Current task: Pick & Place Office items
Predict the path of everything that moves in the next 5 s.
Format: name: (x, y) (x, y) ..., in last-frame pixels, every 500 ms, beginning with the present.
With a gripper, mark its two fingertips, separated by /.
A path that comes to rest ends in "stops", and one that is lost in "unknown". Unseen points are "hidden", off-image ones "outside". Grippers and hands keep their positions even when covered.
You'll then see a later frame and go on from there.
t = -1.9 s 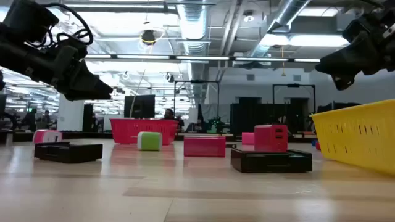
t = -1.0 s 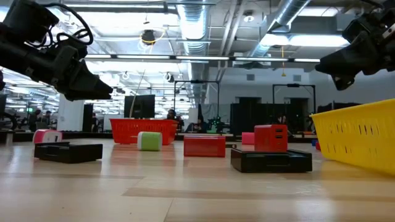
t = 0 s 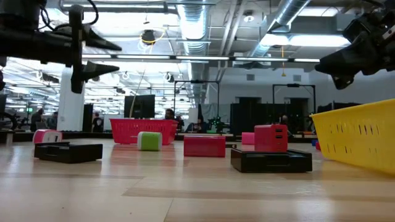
red multi-port USB charger: (271, 139) (271, 139) (271, 139) (271, 139) (271, 139) (271, 139) (271, 139) (271, 139) (271, 135) (344, 30) (382, 35)
robot's left gripper: (120, 68)/(122, 51) (121, 42)/(118, 22) outside (125, 29)/(133, 19) (81, 40)/(91, 27) (81, 44)/(90, 34) (87, 42)/(94, 30) (90, 39)/(97, 26) (91, 38)/(98, 24) (94, 37)/(100, 24) (106, 32)/(115, 19)
robot's right gripper: (317, 65)/(313, 70) outside/(317, 5) outside outside (259, 37)/(274, 49) (243, 105)/(269, 111) (249, 117)/(277, 121) (253, 138)/(280, 139) (265, 138)/(276, 138) (318, 21)/(321, 30) (384, 39)/(372, 46)

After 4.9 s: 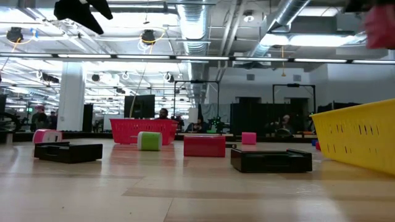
red multi-port USB charger: (384, 27) (375, 65) (374, 102) (373, 117) (376, 139) stops
robot's left gripper: (104, 34)/(112, 20) (112, 36)/(123, 21) (119, 39)/(130, 24) (119, 39)/(130, 24) (119, 39)/(130, 24) (122, 38)/(133, 23) (123, 37)/(134, 23) (113, 40)/(123, 27) (106, 41)/(115, 29) (102, 40)/(110, 27) (100, 43)/(108, 31)
robot's right gripper: outside/(391, 33) (392, 66)/(376, 69) (393, 107)/(377, 108) (388, 119)/(373, 120) (390, 119)/(371, 120) (319, 59)/(321, 66) (287, 76)/(296, 82) (246, 53)/(247, 71) (209, 79)/(211, 93) (202, 101)/(204, 113) (194, 107)/(198, 117)

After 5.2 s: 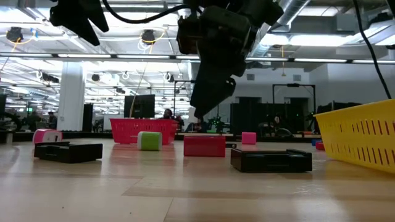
red wall charger: (204, 146) (204, 146) (203, 147) (202, 148) (202, 148) (201, 148) (198, 147) (211, 145) (224, 145) (227, 145) (223, 138)
robot's left gripper: (99, 46)/(106, 34) (99, 46)/(107, 34) (99, 46)/(107, 34) (99, 46)/(106, 34) (98, 46)/(105, 34) (97, 46)/(105, 34) (98, 46)/(105, 33) (98, 46)/(105, 33) (100, 45)/(108, 34) (105, 43)/(112, 31) (107, 42)/(113, 29)
robot's right gripper: (194, 107)/(198, 117) (201, 125)/(207, 133) (199, 124)/(203, 128) (194, 118)/(204, 129) (186, 111)/(200, 129) (187, 120)/(202, 135) (191, 140)/(206, 148) (204, 136)/(218, 141) (196, 112)/(221, 125) (219, 127)/(250, 133) (215, 158)/(248, 161)

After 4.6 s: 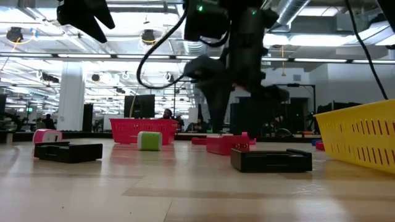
red wall charger: (227, 145) (222, 136) (217, 128) (249, 78) (339, 69) (374, 86) (374, 99) (375, 108) stops
robot's left gripper: (106, 42)/(113, 30) (107, 42)/(113, 29) (107, 42)/(113, 29) (107, 42)/(112, 30) (107, 41)/(112, 28) (114, 37)/(121, 21) (115, 37)/(122, 20) (116, 36)/(124, 19) (116, 35)/(124, 17) (106, 41)/(116, 24) (107, 43)/(118, 27)
robot's right gripper: (218, 134)/(250, 140) (215, 160)/(248, 162) (218, 152)/(239, 154) (249, 85)/(260, 88) (362, 66)/(355, 71) outside outside/(390, 111) (375, 103)/(371, 98) (286, 41)/(295, 59) (225, 46)/(247, 57) (229, 69)/(245, 73)

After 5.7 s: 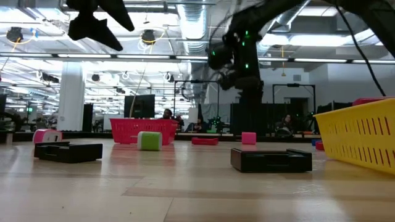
small pink charger: (249, 138) (249, 138) (249, 138) (249, 138) (250, 129) (251, 114) (263, 84) (313, 34) (364, 9) hidden hidden
robot's left gripper: (122, 50)/(133, 33) (145, 40)/(156, 17) (156, 30)/(167, 5) (160, 23)/outside (162, 19)/outside (163, 19)/outside (165, 24)/outside (164, 20)/outside (162, 15)/outside (158, 9)/outside (154, 3)/outside
robot's right gripper: (253, 117)/(255, 115) (240, 112)/(244, 113) (251, 126)/(254, 125) (245, 131)/(248, 130) (250, 143)/(252, 141) (249, 136)/(251, 135) (258, 82)/(263, 86) (297, 38)/(308, 47) outside outside outside

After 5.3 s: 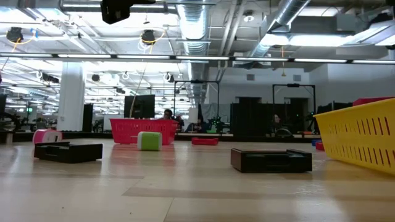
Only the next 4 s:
pink and white charger: (48, 138) (48, 138) (48, 138) (48, 138) (48, 138) (48, 138) (48, 138) (43, 138) (32, 138)
robot's left gripper: (154, 3)/outside (154, 3)/outside (153, 4)/outside (70, 55)/(70, 34) (52, 81)/(30, 75) (69, 106)/(34, 107) (62, 127)/(27, 126) (62, 139)/(38, 140) (57, 141)/(55, 141)

